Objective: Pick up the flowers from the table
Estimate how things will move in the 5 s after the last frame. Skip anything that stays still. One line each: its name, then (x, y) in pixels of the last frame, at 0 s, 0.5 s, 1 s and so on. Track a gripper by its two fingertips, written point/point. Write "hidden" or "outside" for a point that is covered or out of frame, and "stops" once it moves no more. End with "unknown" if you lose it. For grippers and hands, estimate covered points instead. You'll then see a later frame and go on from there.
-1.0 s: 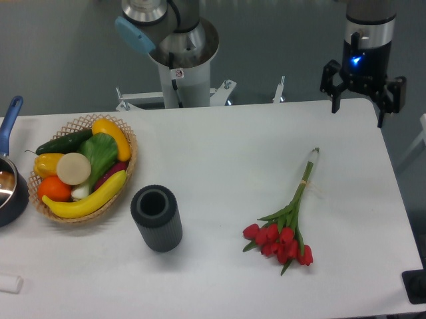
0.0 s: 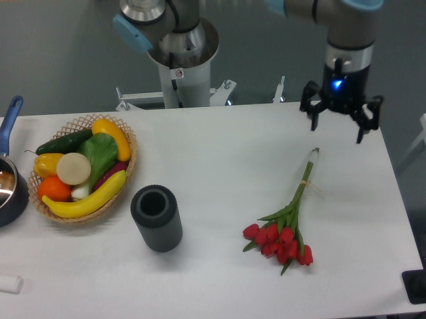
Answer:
bouquet of red tulips: (286, 225) (286, 225) (286, 225) (286, 225) (286, 225) (286, 225) (285, 224) (288, 224) (292, 216) (297, 196) (304, 185)
gripper: (357, 140)/(315, 129) (316, 171)/(278, 160) (310, 194)/(274, 182) (307, 207)/(274, 195) (305, 214)/(273, 202) (301, 214)/(275, 204) (295, 212)/(284, 209) (299, 212)/(292, 210) (302, 208)/(292, 205) (304, 184)/(293, 181) (312, 179)/(300, 176)

